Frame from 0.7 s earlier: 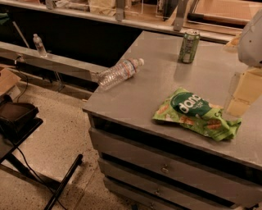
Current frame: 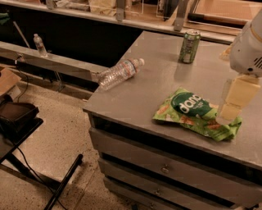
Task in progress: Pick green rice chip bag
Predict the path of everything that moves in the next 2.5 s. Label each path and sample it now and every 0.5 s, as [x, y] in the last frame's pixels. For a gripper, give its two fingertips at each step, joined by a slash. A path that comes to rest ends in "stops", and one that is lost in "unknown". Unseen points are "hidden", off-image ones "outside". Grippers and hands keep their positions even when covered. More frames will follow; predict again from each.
green rice chip bag: [198, 115] [198, 115] [198, 115] [200, 113] [207, 108] [208, 93]
robot gripper: [222, 123]/[220, 58] [212, 128]/[212, 77] [203, 133]/[204, 96] [204, 125]/[206, 106] [209, 112]/[210, 101] [212, 98]/[213, 88]

